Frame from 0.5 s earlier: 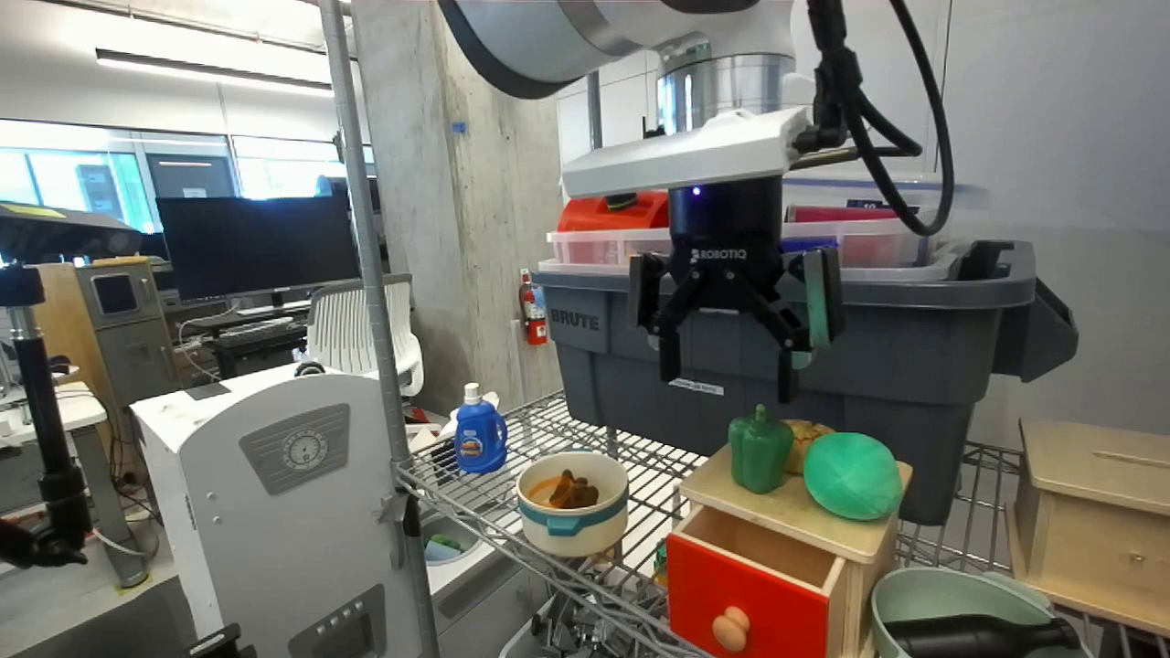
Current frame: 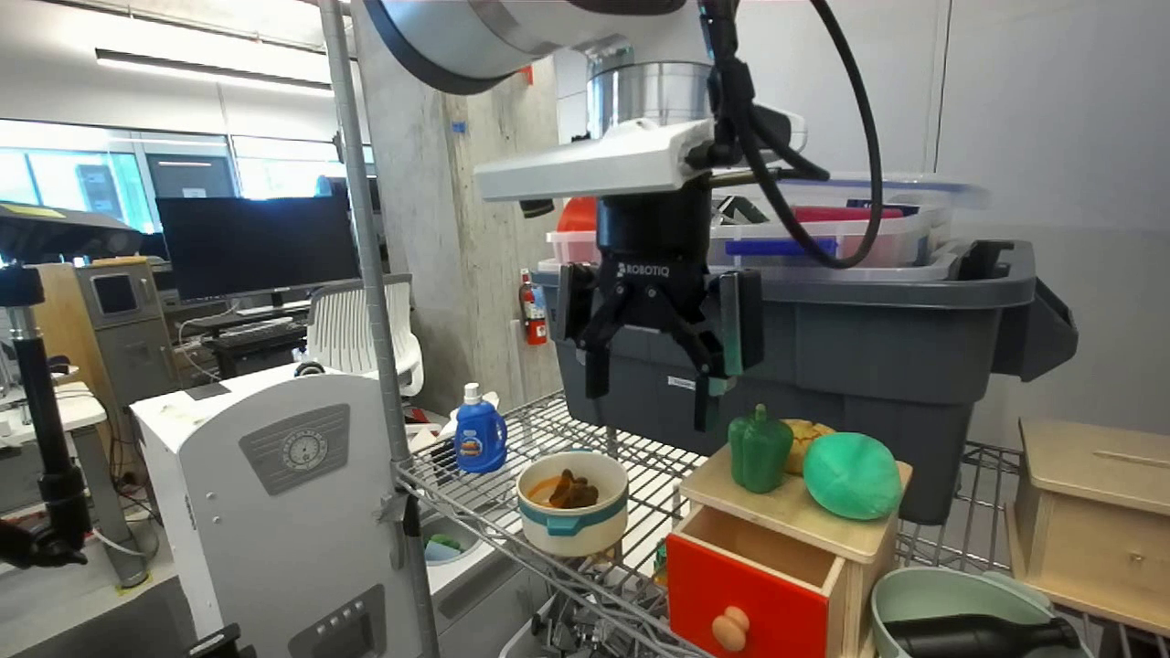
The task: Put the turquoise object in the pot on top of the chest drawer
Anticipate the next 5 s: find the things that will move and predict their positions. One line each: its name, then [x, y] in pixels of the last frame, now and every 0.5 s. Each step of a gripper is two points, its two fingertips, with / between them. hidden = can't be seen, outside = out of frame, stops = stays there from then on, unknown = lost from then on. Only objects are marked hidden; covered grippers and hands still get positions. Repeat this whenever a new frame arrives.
gripper: [700, 427]/[601, 398] [533, 468]/[450, 433] [372, 478]/[306, 437] [319, 419]/[265, 384] [328, 379]/[272, 352] stops

